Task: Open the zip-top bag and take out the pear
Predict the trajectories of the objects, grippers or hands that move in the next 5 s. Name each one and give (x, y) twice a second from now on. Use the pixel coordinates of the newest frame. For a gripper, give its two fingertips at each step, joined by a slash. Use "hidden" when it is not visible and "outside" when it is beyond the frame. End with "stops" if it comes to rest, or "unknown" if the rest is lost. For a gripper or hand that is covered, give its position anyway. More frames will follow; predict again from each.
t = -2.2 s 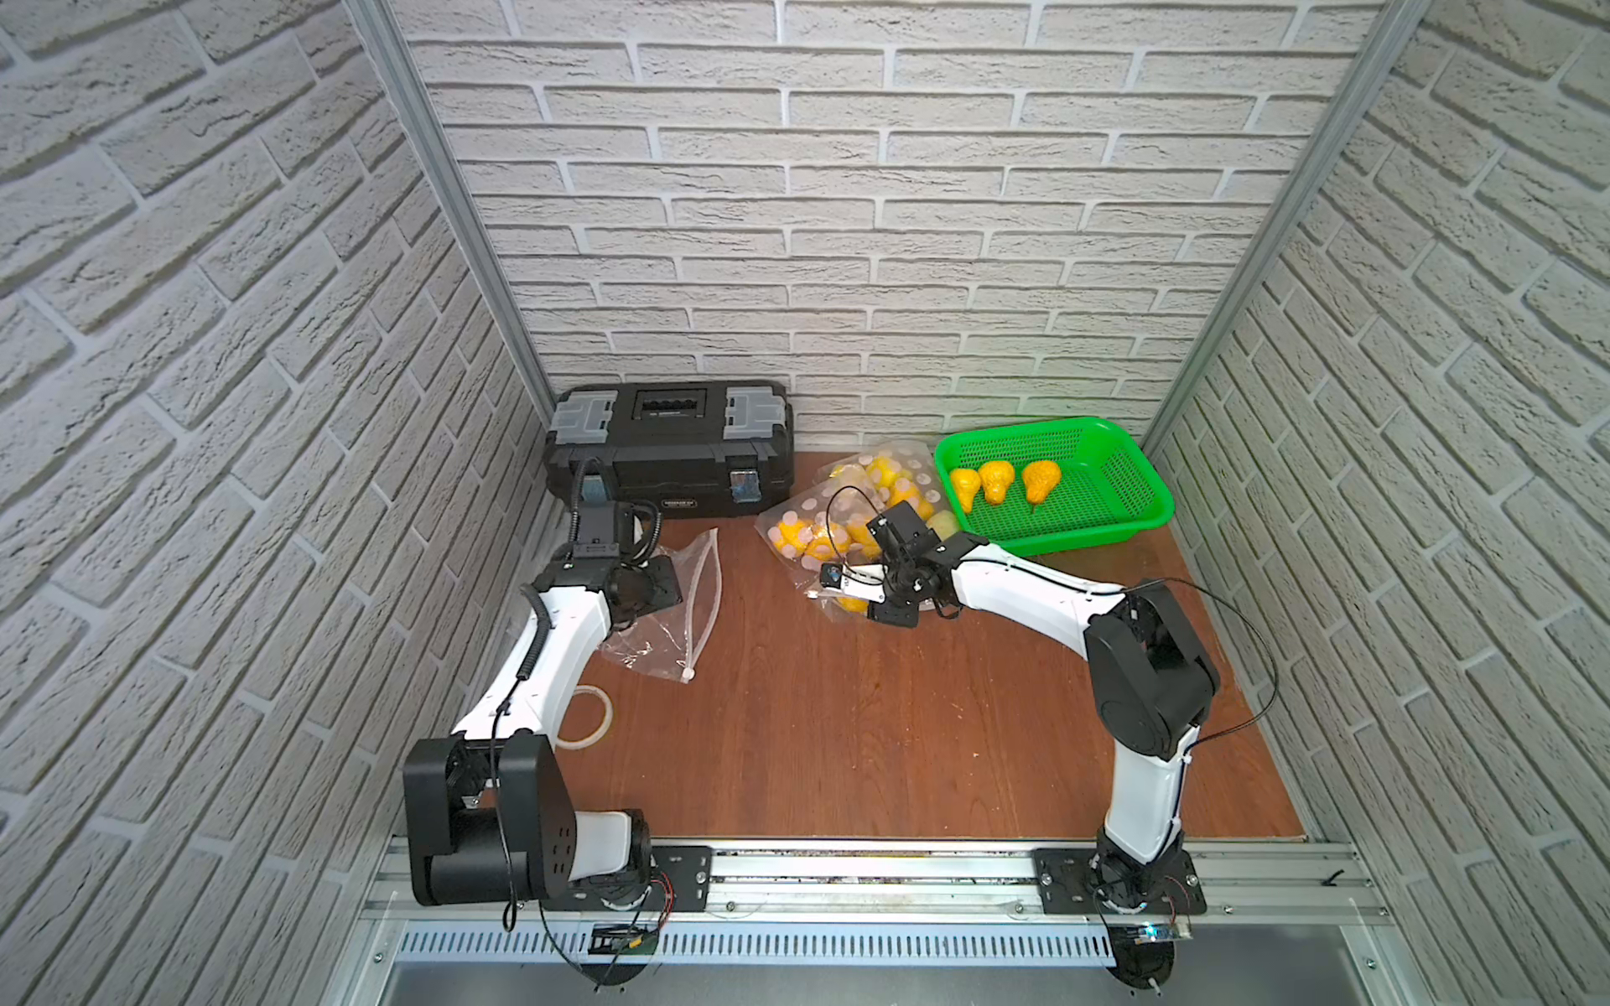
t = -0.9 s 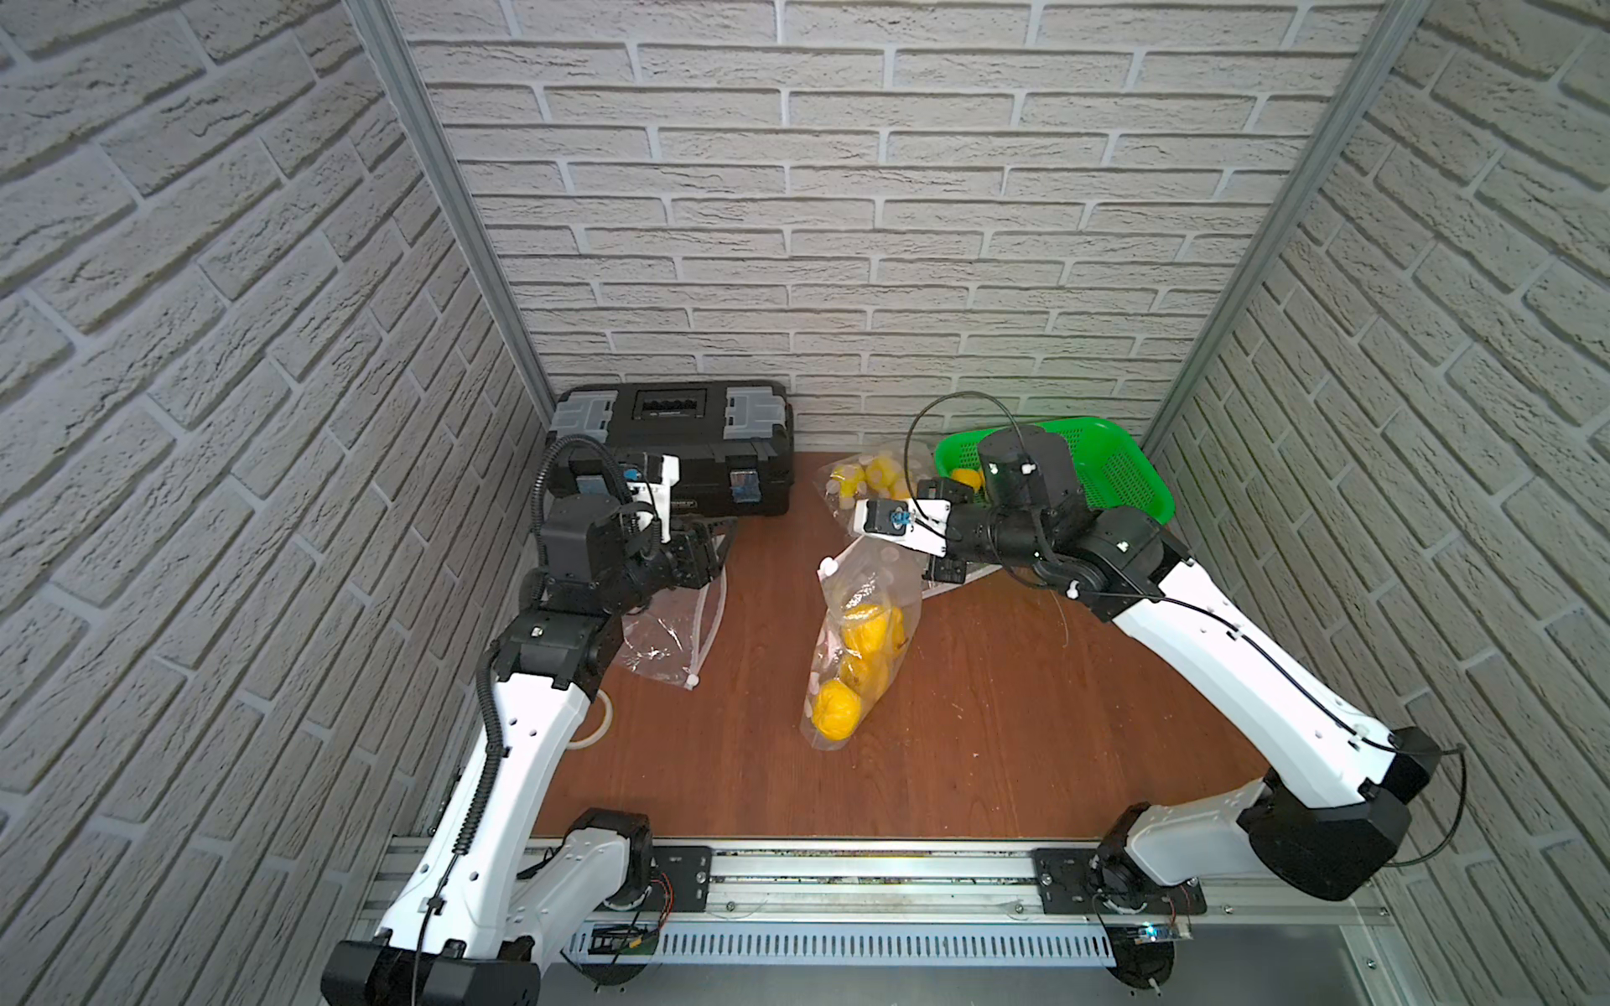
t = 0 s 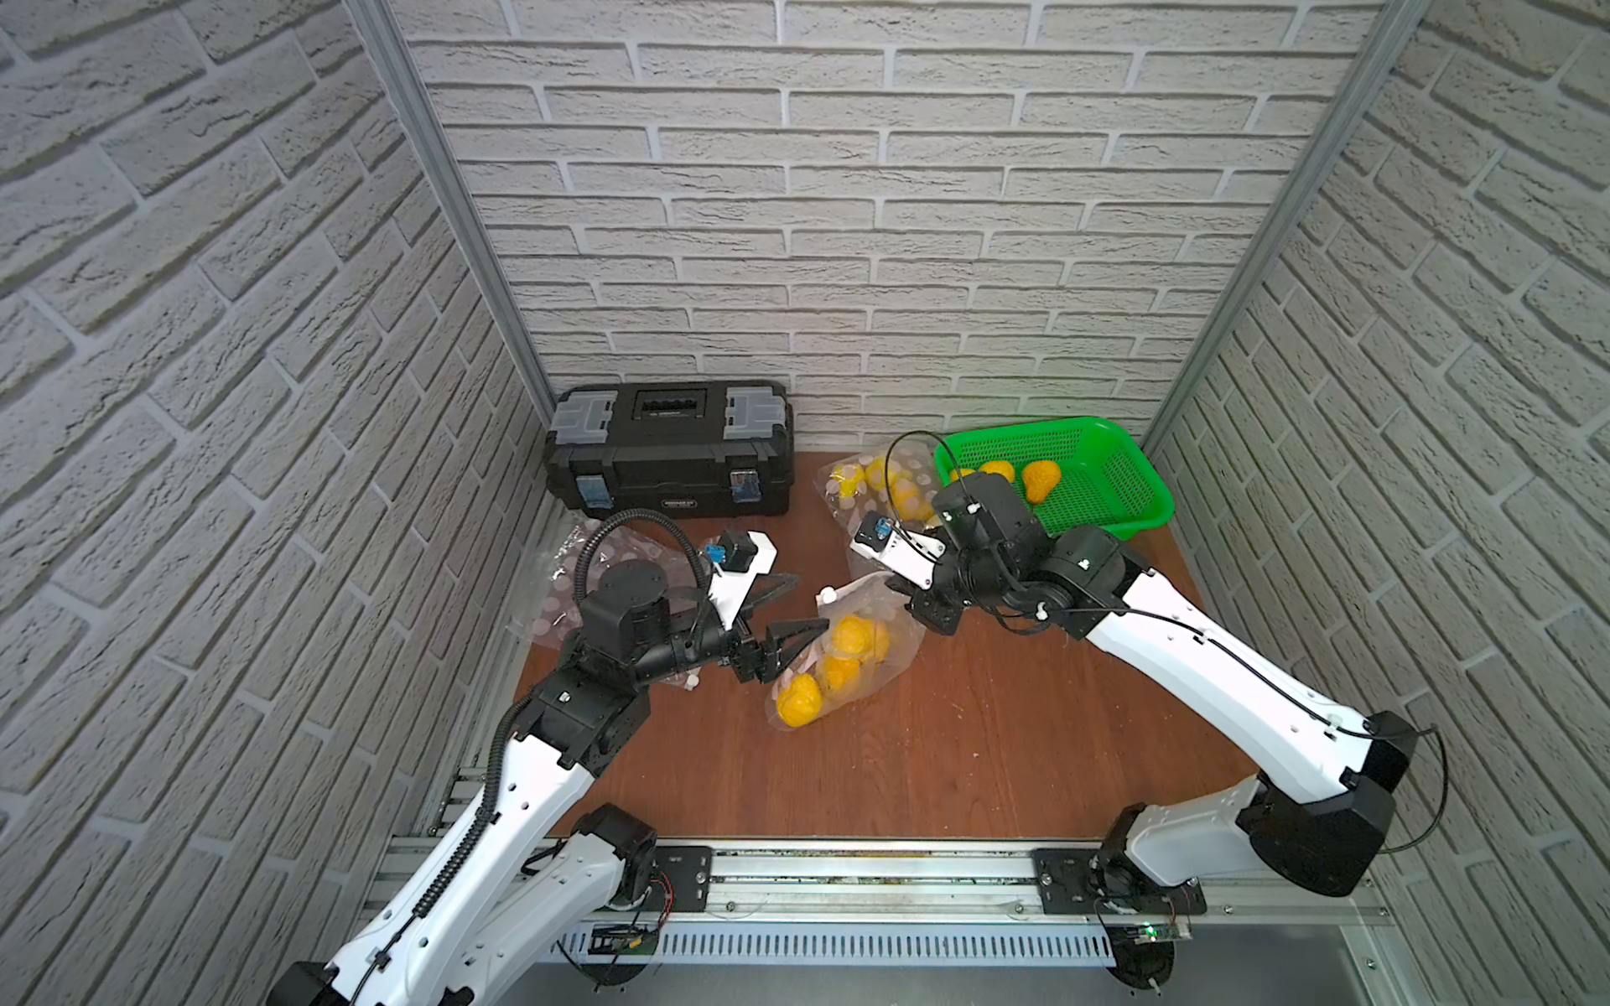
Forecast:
robot's left gripper: (798, 581)/(826, 622) (818, 592)/(832, 618) (833, 604)/(833, 604) (839, 613)/(839, 613) (839, 614)/(839, 614) (836, 611)/(839, 620) (835, 616)/(835, 616) (835, 617)/(835, 617) (810, 601)/(810, 601) (766, 592)/(766, 592) (795, 590)/(795, 590)
robot's right gripper: (890, 583)/(890, 583) (889, 589)/(890, 589) (889, 604)/(892, 598) (825, 620)/(829, 595) (824, 612)/(827, 598) (830, 606)/(830, 601) (829, 611)/(831, 599) (828, 613)/(830, 604) (862, 599)/(864, 594) (951, 563)/(954, 560) (914, 567)/(917, 563)

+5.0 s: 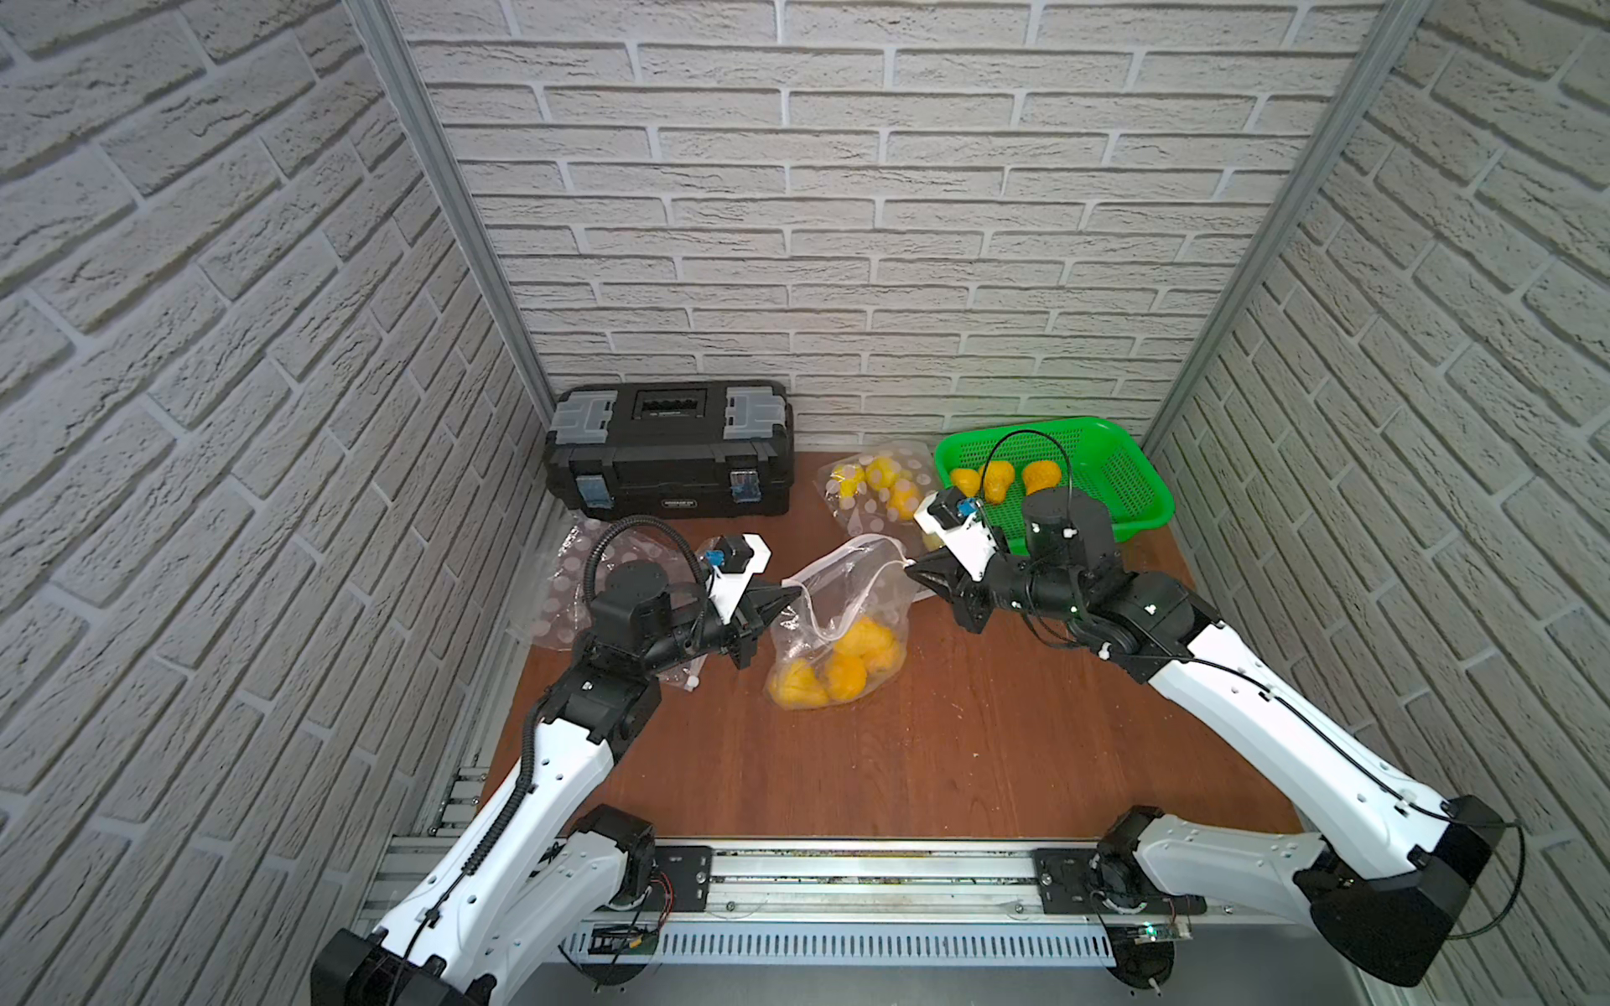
clear dotted zip-top bag: (840, 624) (832, 626) (823, 630) (805, 618) (813, 620) (849, 637) (861, 638) stops
yellow pear: (883, 654) (884, 668) (882, 667) (844, 628) (812, 607) (829, 630) (843, 627) stops
yellow pear: (845, 677) (839, 683) (837, 684) (805, 654) (779, 635) (796, 653) (810, 650) stops
yellow pear: (797, 684) (796, 675) (795, 677) (770, 665) (749, 660) (755, 669) hidden hidden hidden hidden hidden
yellow pear: (863, 639) (857, 641) (854, 640) (820, 618) (782, 594) hidden (805, 594) stops
robot's left gripper: (799, 590)/(799, 590) (785, 525)/(809, 568) (824, 554)/(831, 579) (780, 532)/(781, 532) (856, 589)/(856, 589) (937, 602)/(937, 602) (959, 607)/(959, 607) (929, 587)/(929, 587) (950, 599)/(950, 599) (980, 605)/(980, 605) (836, 573)/(856, 573)
robot's right gripper: (909, 569)/(911, 565) (892, 585)/(894, 581) (897, 595)/(898, 590) (904, 589)/(925, 555) (928, 584)/(949, 570) (961, 660)/(965, 662) (925, 641)/(927, 642) (966, 670)/(967, 670) (935, 646)/(940, 652) (899, 633)/(904, 641) (886, 650)/(897, 665)

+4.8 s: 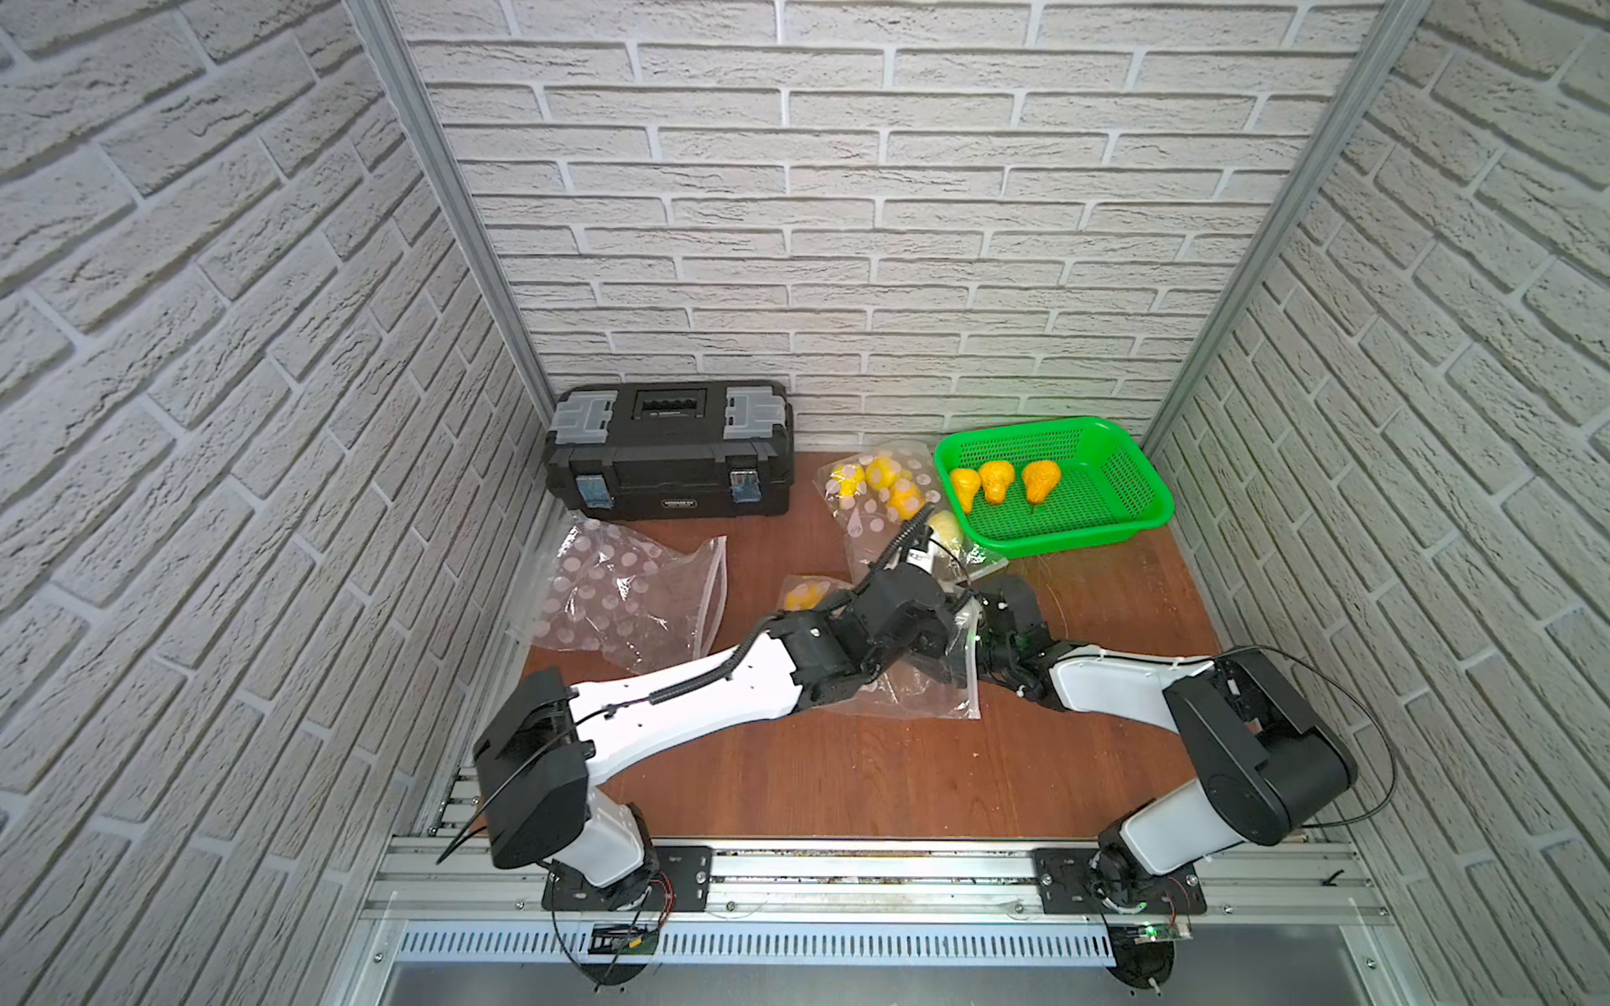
yellow pear: (848, 626) (850, 631) (861, 633) (867, 632) (923, 629) (1023, 563) (1008, 491) (997, 507) (986, 523) stops
yellow pear: (815, 654) (810, 651) (821, 665) (827, 675) (828, 677) (828, 677) (828, 677) (826, 677) (825, 677) (830, 679) (833, 694)
robot's left gripper: (919, 587)/(952, 596) (805, 604)/(817, 603) (829, 626)/(833, 626) (839, 636)/(839, 636) (832, 632)/(832, 632) (830, 631)/(830, 631) (828, 632)/(828, 632) (822, 619)/(829, 618) (806, 611)/(813, 610) (812, 657)/(820, 656) (827, 662)/(827, 662)
robot's right gripper: (890, 642)/(898, 654) (876, 636)/(892, 657) (857, 624)/(879, 648) (858, 629)/(877, 650) (919, 632)/(938, 652) (1019, 559)/(1038, 581) (997, 488)/(1019, 505) (976, 504)/(1008, 524) (995, 494)/(1025, 508) (974, 622)/(993, 629) (928, 646)/(938, 651)

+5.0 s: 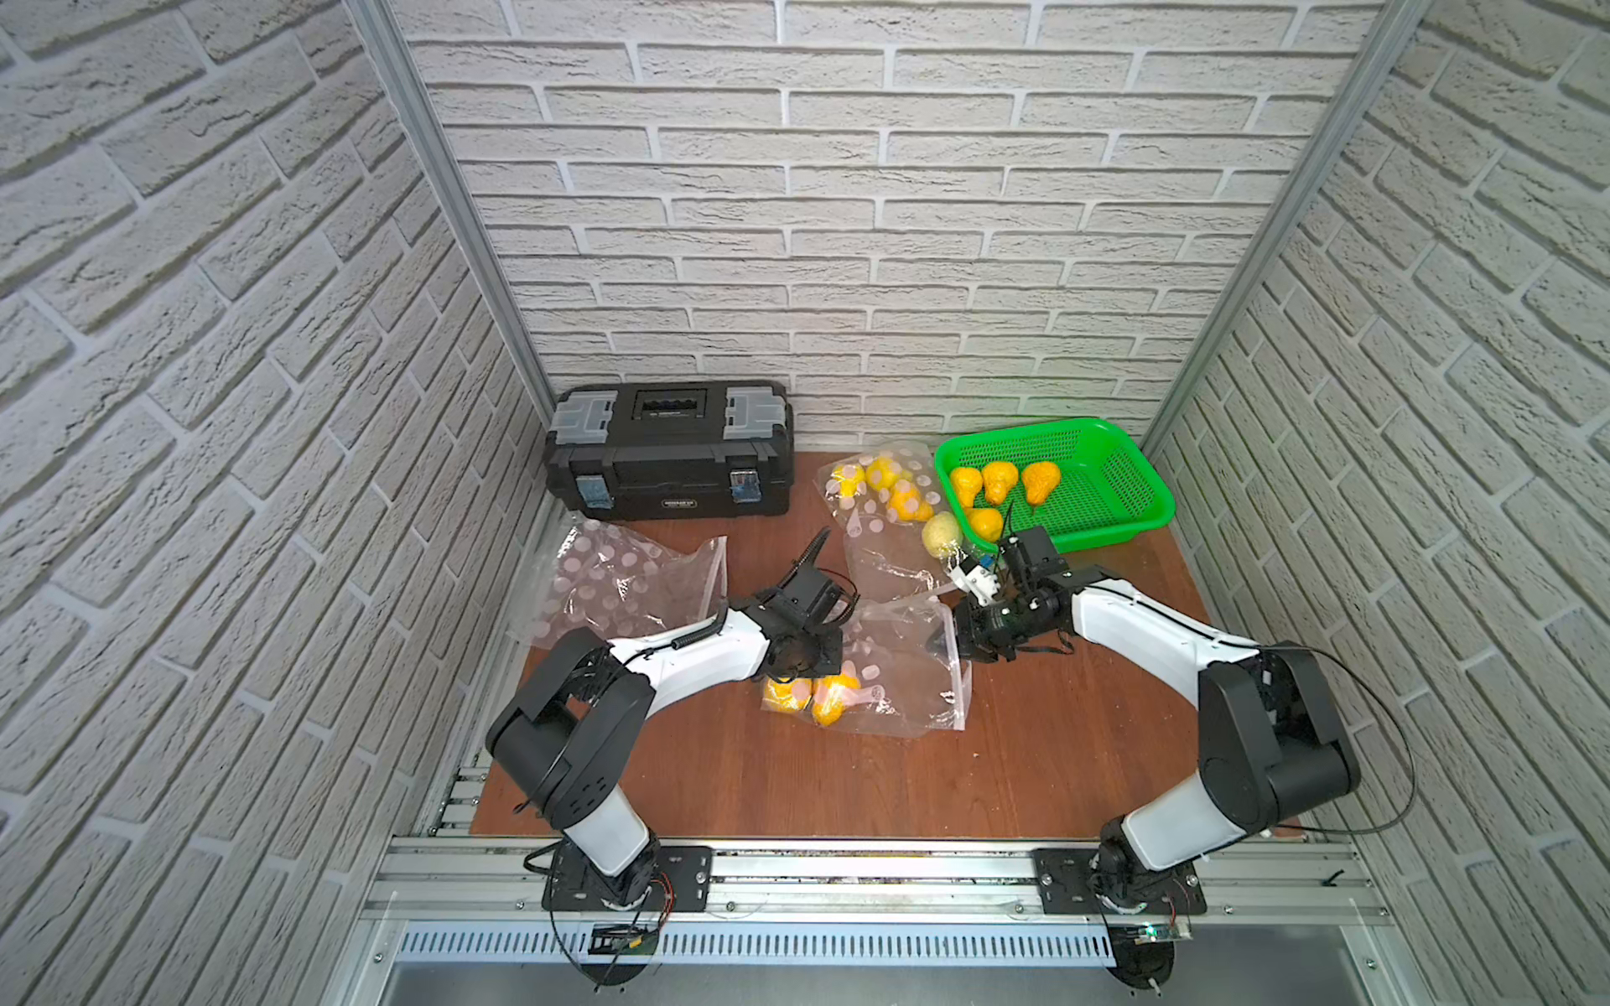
clear dotted zip-top bag: (868, 664) (863, 675) (859, 679) (860, 679) (851, 672) (839, 665) stops
yellow pear: (833, 694) (835, 705) (832, 706) (840, 702) (838, 671) (833, 671) (824, 658) (827, 660) (850, 654) (886, 645) (974, 604)
yellow pear: (787, 692) (785, 698) hidden hidden hidden hidden (762, 664) stops
robot's left gripper: (827, 662)/(827, 662) (829, 667)/(829, 667) (809, 657)/(819, 656) (805, 721)/(805, 721) (797, 702)/(800, 701) (817, 688)/(817, 688) (789, 648)/(791, 647) (813, 654)/(813, 654) stops
robot's right gripper: (928, 646)/(938, 651) (872, 685)/(882, 690) (874, 681)/(882, 686) (883, 674)/(891, 679) (870, 679)/(883, 688) (840, 659)/(863, 677) (836, 642)/(856, 660) (820, 649)/(842, 668) (825, 643)/(844, 658) (873, 645)/(892, 659) (968, 609)/(987, 625)

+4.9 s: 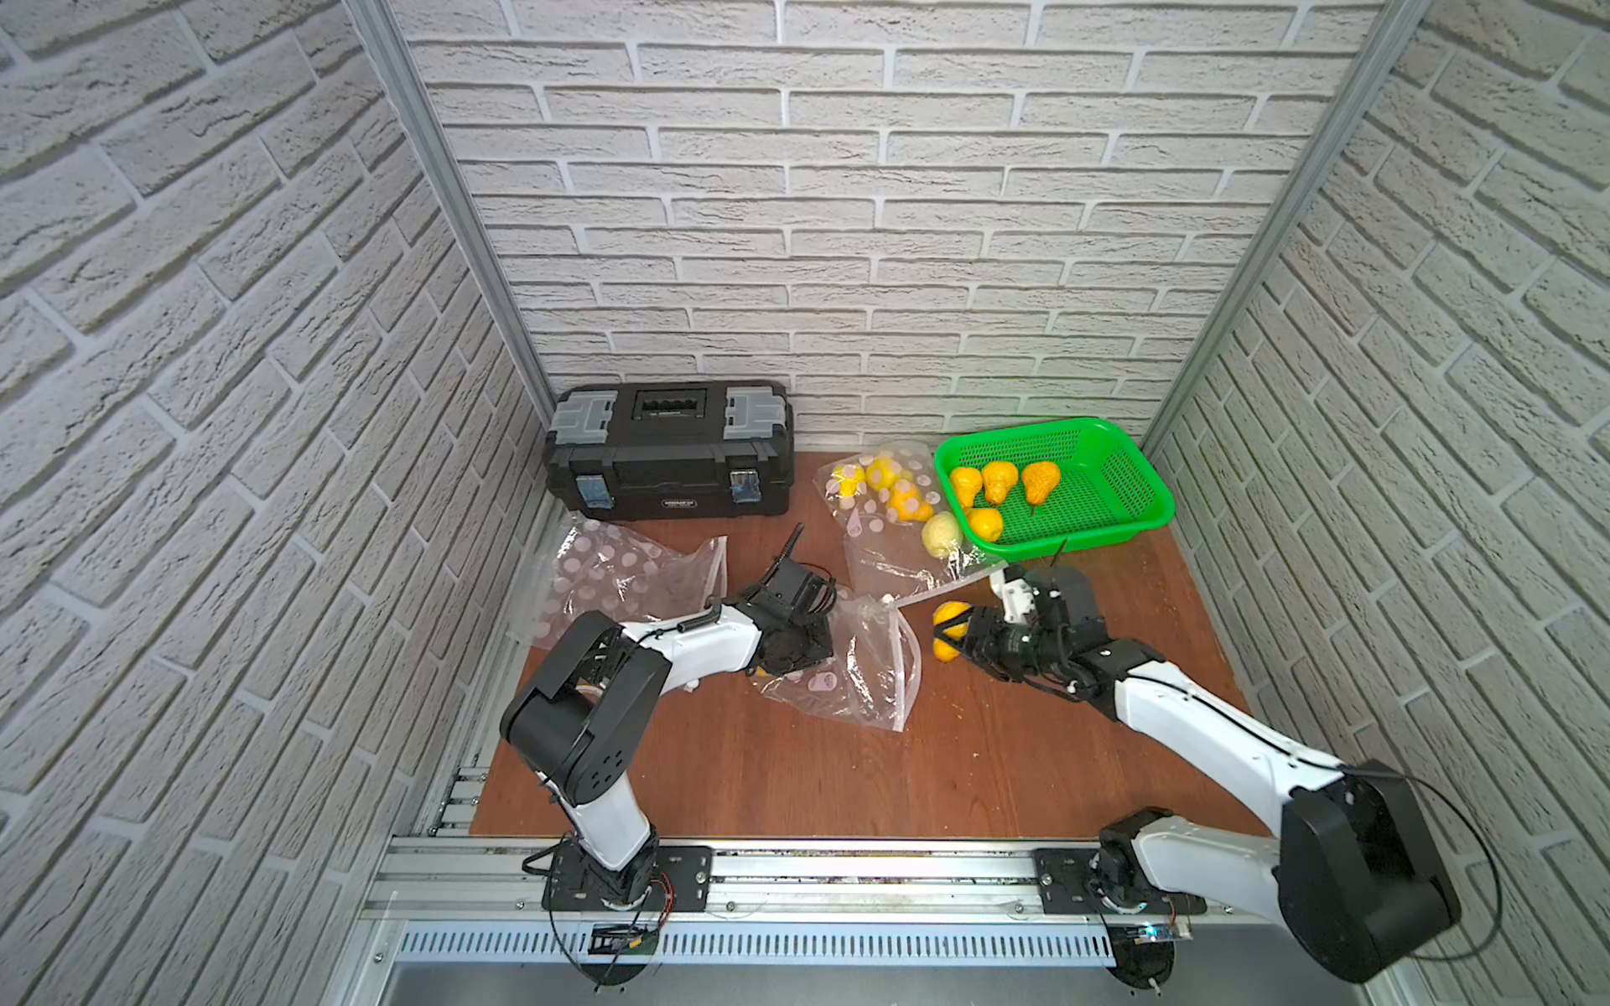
yellow pear: (951, 629) (1037, 536) (1031, 493) (1023, 506) stops
yellow pear: (765, 661) (762, 659) (765, 654) (763, 654) (765, 655) (781, 658) (797, 661) stops
robot's left gripper: (819, 652)/(819, 652) (809, 639)/(814, 638) (768, 620)/(778, 616) (735, 635)/(748, 629) (734, 640)/(747, 634) (748, 649)/(760, 644) (762, 653)/(772, 649) (739, 669)/(764, 654) (752, 661)/(771, 643) (772, 670)/(781, 661) (759, 658)/(759, 658)
robot's right gripper: (936, 631)/(955, 646) (1024, 535)/(1045, 552) (1017, 497)/(1039, 511) (1011, 507)/(1039, 523) (1026, 489)/(1054, 503) (949, 617)/(967, 623) (907, 666)/(918, 671) stops

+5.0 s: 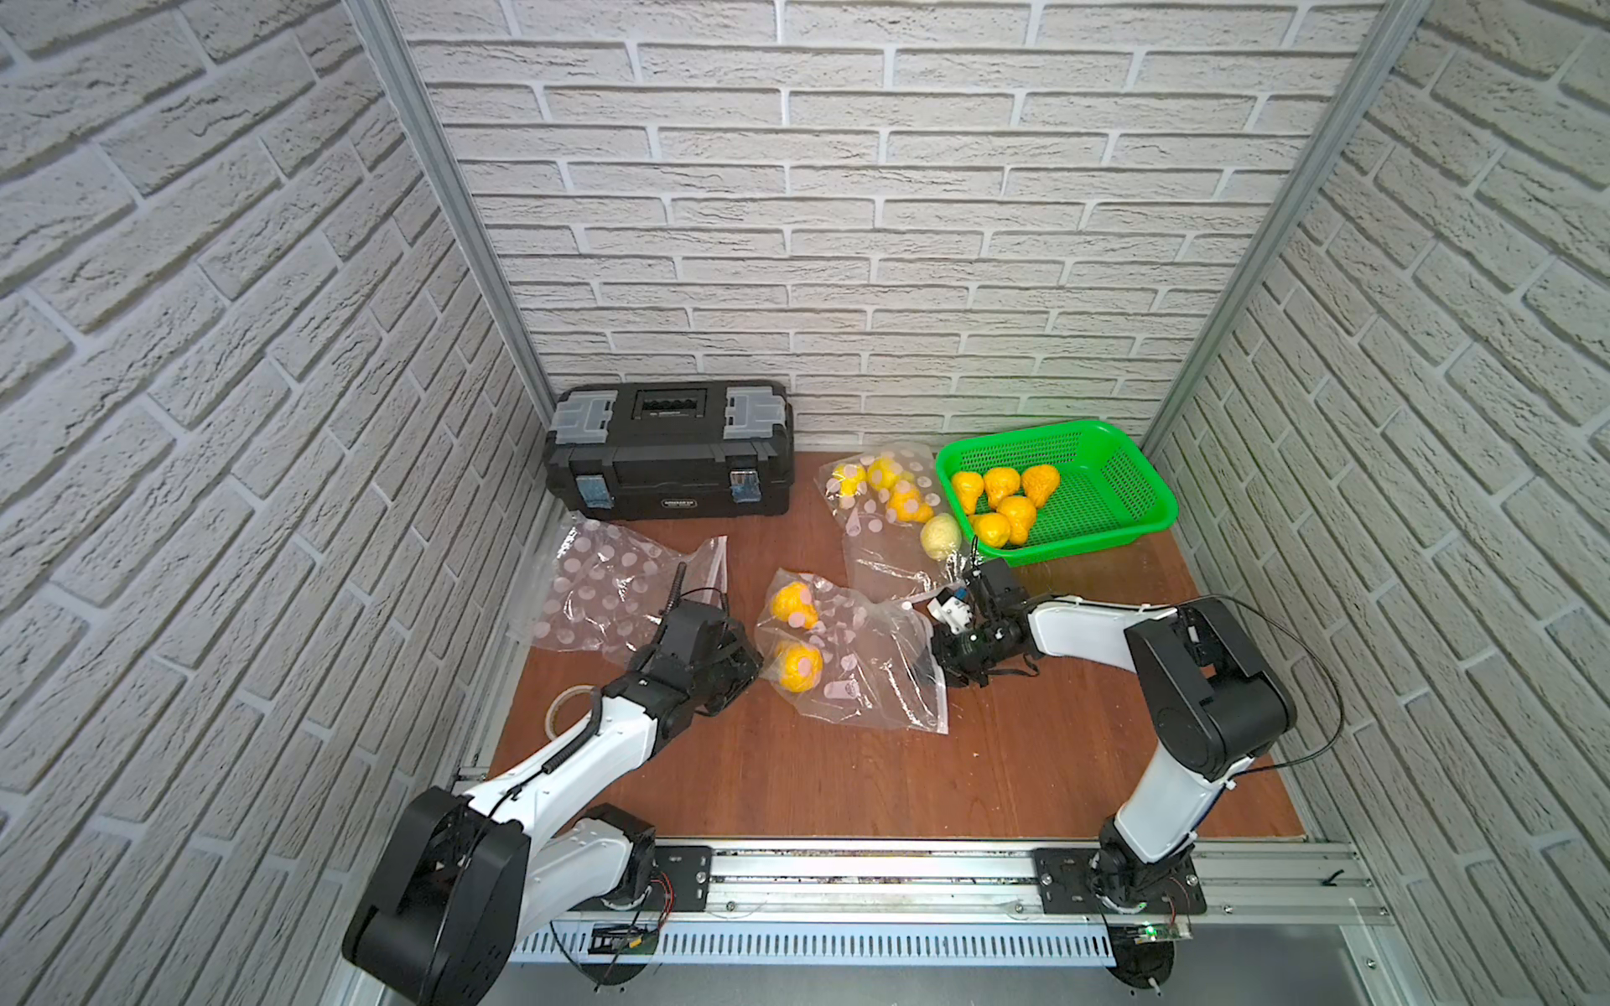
yellow pear: (797, 666) (792, 689) (795, 689) (807, 697) (816, 699) (818, 697) (819, 699) (818, 699) (824, 702) (831, 695) (843, 669)
yellow pear: (792, 604) (780, 626) (782, 624) (796, 630) (808, 627) stops
robot's left gripper: (759, 658)/(759, 658) (737, 703)/(743, 696) (732, 676)/(754, 653) (776, 687)/(789, 675) (808, 674)/(808, 674) (807, 668)/(807, 668) (806, 667)/(806, 667) (805, 667)/(805, 667) (808, 665)/(808, 665) (799, 665)/(799, 665) (787, 667)/(787, 667)
robot's right gripper: (912, 676)/(918, 679) (910, 671)/(916, 674) (913, 676)/(922, 680) (881, 686)/(892, 691) (846, 704)/(852, 708) (840, 693)/(846, 697) (808, 687)/(829, 692) (826, 702)/(858, 702) (800, 706)/(838, 704) (823, 702)/(853, 699) (869, 683)/(903, 682)

